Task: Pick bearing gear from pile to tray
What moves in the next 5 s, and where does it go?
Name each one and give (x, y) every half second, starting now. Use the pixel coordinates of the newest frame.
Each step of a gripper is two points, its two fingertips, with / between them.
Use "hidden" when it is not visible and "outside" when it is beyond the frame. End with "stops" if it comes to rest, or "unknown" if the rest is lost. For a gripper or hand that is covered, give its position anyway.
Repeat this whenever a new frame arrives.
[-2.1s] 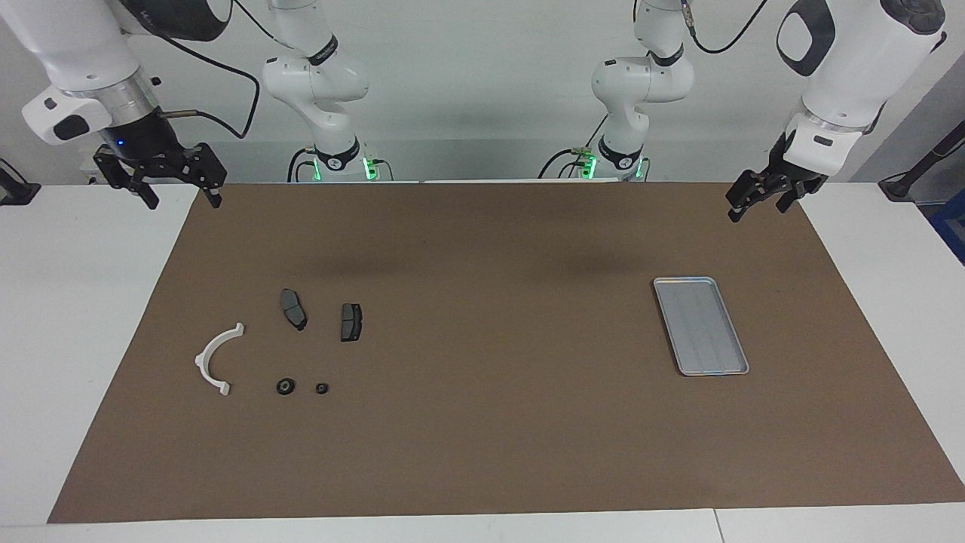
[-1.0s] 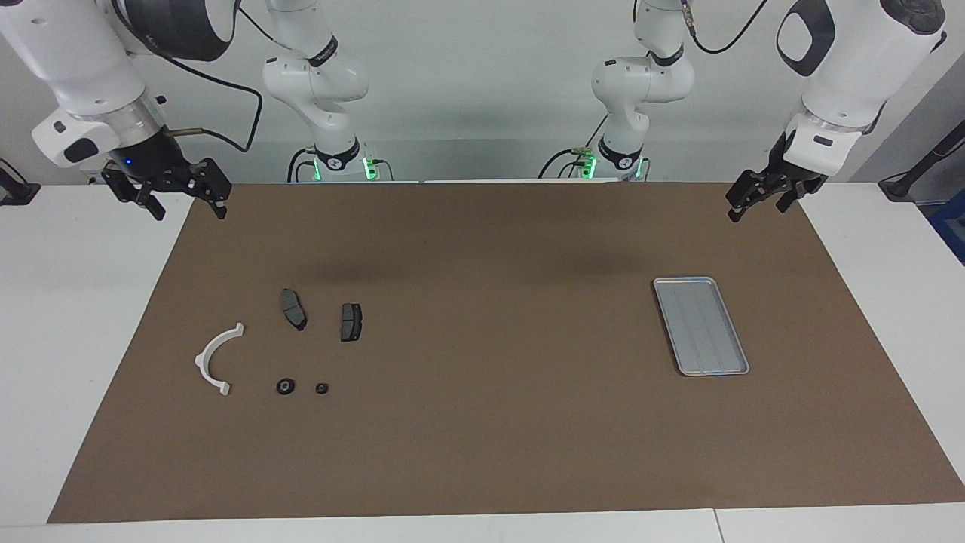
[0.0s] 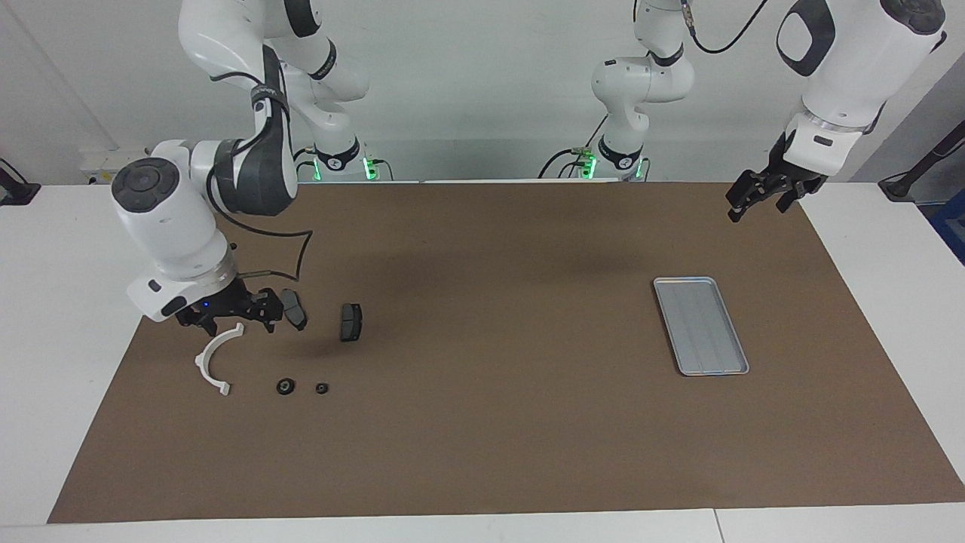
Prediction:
robot's right gripper: (216, 331)/(269, 328) (234, 365)/(285, 363) (239, 384)/(289, 385) (260, 391)/(307, 393) (264, 399)/(310, 401) (268, 398)/(309, 400) (269, 395)/(310, 397) (267, 391)/(307, 393) (267, 387)/(301, 389) (277, 387)/(296, 388) (279, 388)/(295, 388)

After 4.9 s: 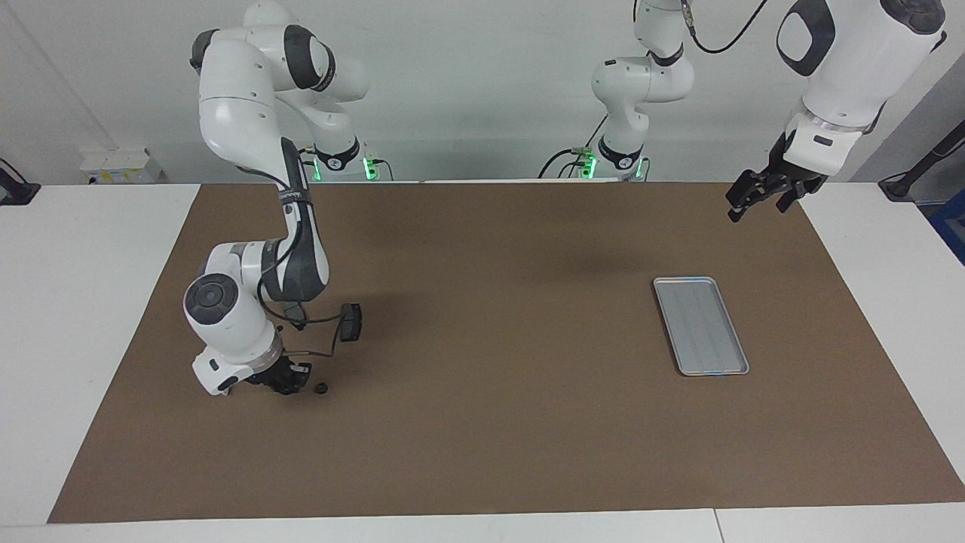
larger black bearing gear: (285, 386) (302, 379) (353, 359) (435, 331) (501, 314) (514, 319) (522, 321) stops
robot's left gripper: (737, 217)/(781, 208) (737, 217)/(781, 208) (737, 217)/(781, 208) (737, 217)/(781, 208) (737, 217)/(781, 208) (737, 217)/(781, 208) (737, 217)/(781, 208) (737, 217)/(781, 208) (725, 219)/(768, 208) (644, 235)/(685, 222) (559, 298)/(596, 281)
robot's right gripper: (278, 388)/(295, 388) (294, 382)/(311, 382) (344, 358)/(361, 360) (428, 329)/(445, 332) (498, 313)/(513, 318) (512, 319)/(526, 324) (515, 321)/(529, 326) (507, 319)/(534, 329) (479, 308)/(521, 323) (411, 337)/(455, 348) (368, 361)/(413, 367)

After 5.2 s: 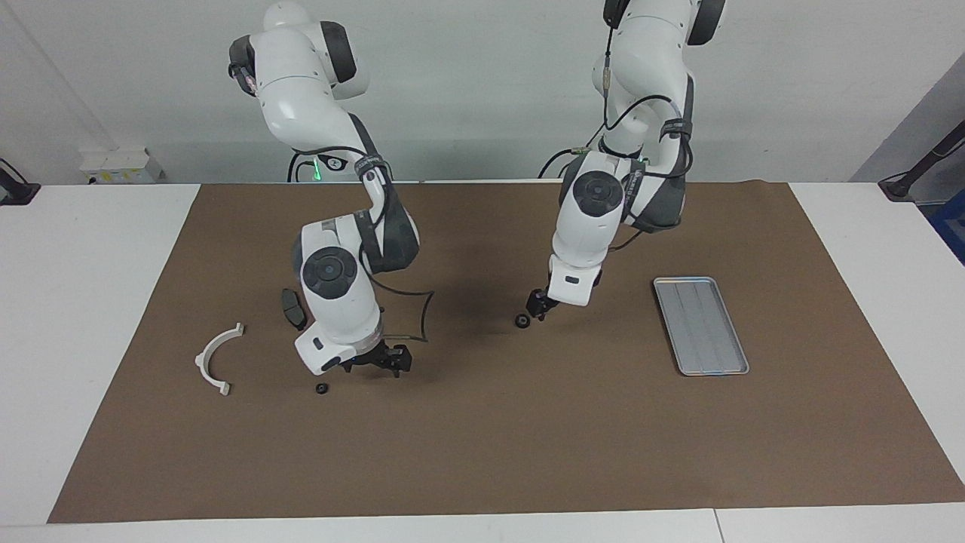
larger black bearing gear: (522, 321) (522, 321) (522, 321) (522, 321) (522, 321) (521, 321) (553, 314) (617, 300) (688, 288) (695, 293) (694, 294)
smaller black bearing gear: (321, 388) (321, 388) (321, 388) (321, 388) (321, 388) (321, 388) (321, 388) (321, 388) (321, 388) (324, 386) (359, 370)
robot's left gripper: (540, 319)/(575, 300) (512, 328)/(544, 309) (509, 328)/(540, 310) (511, 330)/(540, 313) (512, 331)/(538, 315) (517, 330)/(533, 320) (530, 329)/(541, 321) (621, 304)/(634, 297) (688, 294)/(701, 290) (694, 299)/(707, 295) (692, 301)/(705, 298)
robot's right gripper: (350, 369)/(394, 374) (321, 381)/(366, 380) (318, 383)/(363, 381) (305, 386)/(350, 383) (301, 387)/(346, 384) (301, 390)/(342, 387) (305, 391)/(338, 388) (309, 391)/(335, 389) (315, 391)/(329, 390) (317, 391)/(328, 390) (351, 372)/(362, 372)

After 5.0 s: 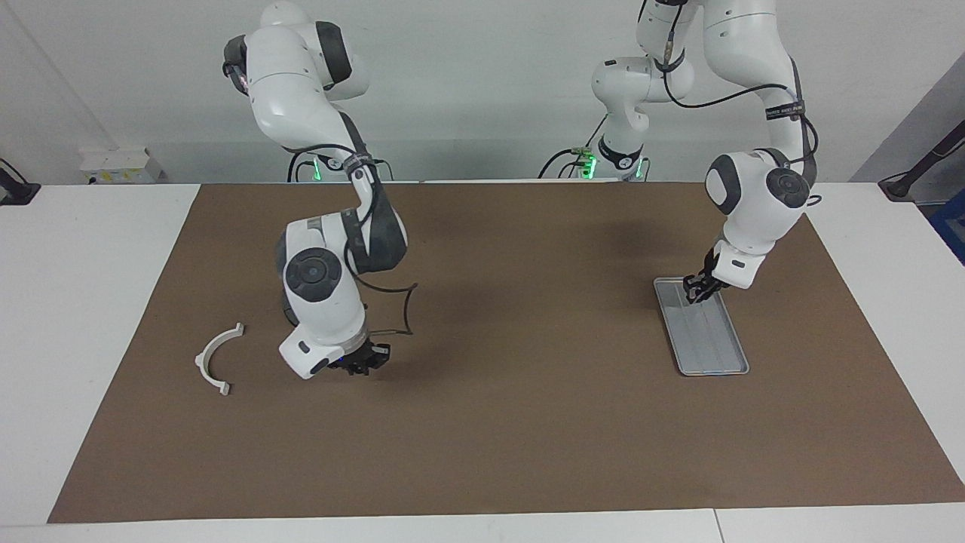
smaller black bearing gear: (359, 370) (456, 337) (509, 321) (528, 320) stops
robot's left gripper: (692, 301)/(705, 298) (687, 304)/(699, 300) (684, 304)/(697, 301) (682, 307)/(710, 299) (687, 309)/(722, 299) (674, 311)/(709, 300) (627, 313)/(661, 299) (521, 323)/(554, 305) (521, 329)/(551, 313) (523, 328)/(543, 316) (525, 328)/(541, 319)
robot's right gripper: (351, 371)/(363, 371) (446, 340)/(457, 342) (512, 319)/(522, 321) (523, 321)/(533, 323) (518, 320)/(536, 326) (491, 320)/(530, 333) (423, 313)/(470, 321) (284, 282)/(340, 281) (216, 217)/(276, 217) (176, 218)/(234, 219) (180, 213)/(238, 213)

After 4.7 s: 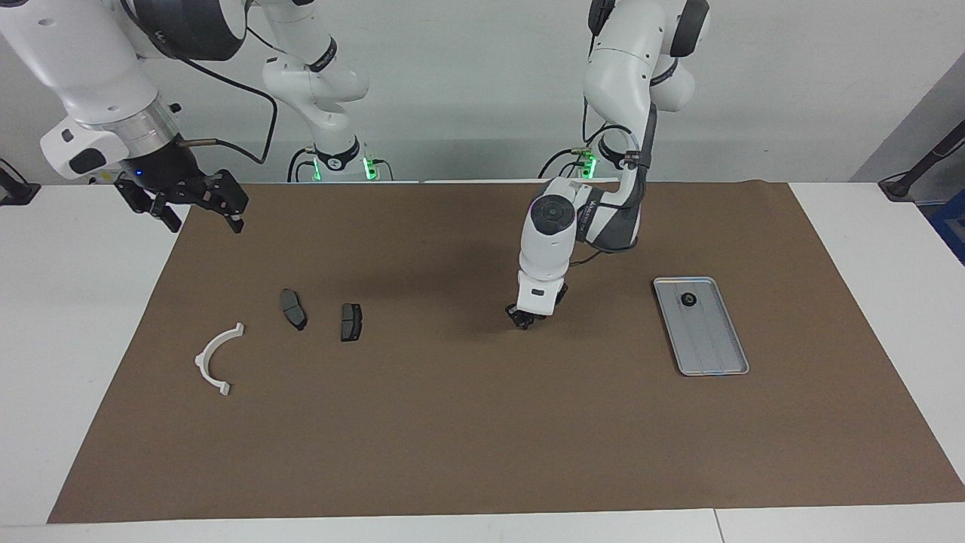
smaller black bearing gear: (528, 320) (528, 320) (576, 318) (689, 313) (709, 331) (704, 332) stops
robot's left gripper: (524, 328)/(542, 318) (528, 327)/(536, 322) (577, 324)/(585, 319) (710, 318)/(719, 315) (710, 340)/(718, 336) (702, 339)/(711, 336) (700, 339)/(709, 336) (710, 330)/(744, 316) (739, 244)/(776, 228) (742, 214)/(782, 201) (737, 219)/(779, 208)
robot's right gripper: (179, 227)/(237, 228) (185, 210)/(242, 210) (195, 222)/(251, 223) (188, 215)/(245, 216) (191, 207)/(247, 208) (192, 207)/(247, 207) (191, 207)/(247, 207) (185, 211)/(242, 212) stops

